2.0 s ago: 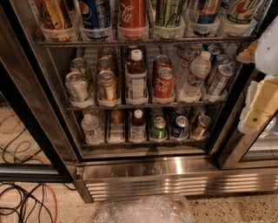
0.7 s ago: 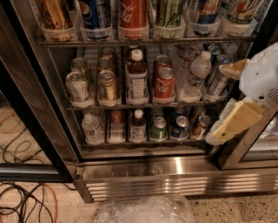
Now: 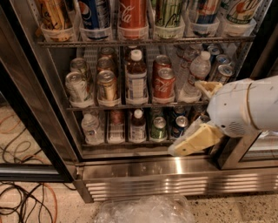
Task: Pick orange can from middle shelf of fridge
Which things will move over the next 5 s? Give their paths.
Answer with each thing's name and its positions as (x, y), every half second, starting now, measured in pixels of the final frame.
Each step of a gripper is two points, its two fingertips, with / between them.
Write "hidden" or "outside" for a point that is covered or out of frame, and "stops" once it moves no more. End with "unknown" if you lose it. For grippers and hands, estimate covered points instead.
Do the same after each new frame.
robot gripper: (171, 152)/(196, 84) (153, 154)/(182, 88) (146, 154)/(177, 90) (143, 153)/(178, 93) (137, 150)/(182, 100) (147, 146)/(196, 111) (148, 146)/(199, 115) (146, 147)/(198, 115) (139, 149)/(192, 118) (123, 148)/(178, 115) (107, 147)/(164, 113)

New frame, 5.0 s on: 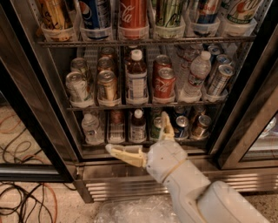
robot gripper: (107, 147)/(164, 113) (92, 147)/(149, 111) (84, 144)/(141, 109) (81, 132)/(141, 106) (81, 127)/(141, 105) (82, 126)/(143, 104) (88, 123)/(146, 101) (85, 117)/(145, 98) (82, 111)/(143, 96) (78, 110)/(140, 97) (82, 108)/(132, 94)

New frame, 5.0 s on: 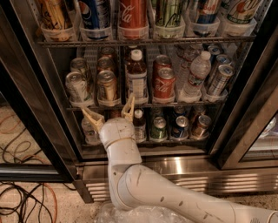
robot gripper: (82, 108)/(132, 94) (86, 106)/(128, 93) (86, 106)/(128, 93) (84, 106)/(129, 92) (88, 100)/(124, 89) (91, 93)/(120, 86) (89, 88)/(123, 80) (91, 84)/(123, 77) (94, 81)/(120, 76) stops

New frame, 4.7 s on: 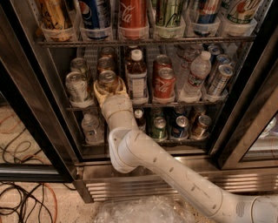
orange can: (109, 86) (109, 84) (109, 83) (107, 82) (106, 83) (110, 87) (116, 93) (121, 102) (123, 111) (124, 117) (129, 122)
robot gripper: (96, 81)/(119, 77) (96, 79)/(120, 76) (95, 78)/(120, 75) (92, 78)/(117, 73) (91, 80)/(116, 73) (95, 85)/(120, 76) (100, 94)/(125, 82) (106, 105)/(129, 90) (109, 117)/(129, 97) (110, 125)/(130, 103) (114, 131)/(135, 108)

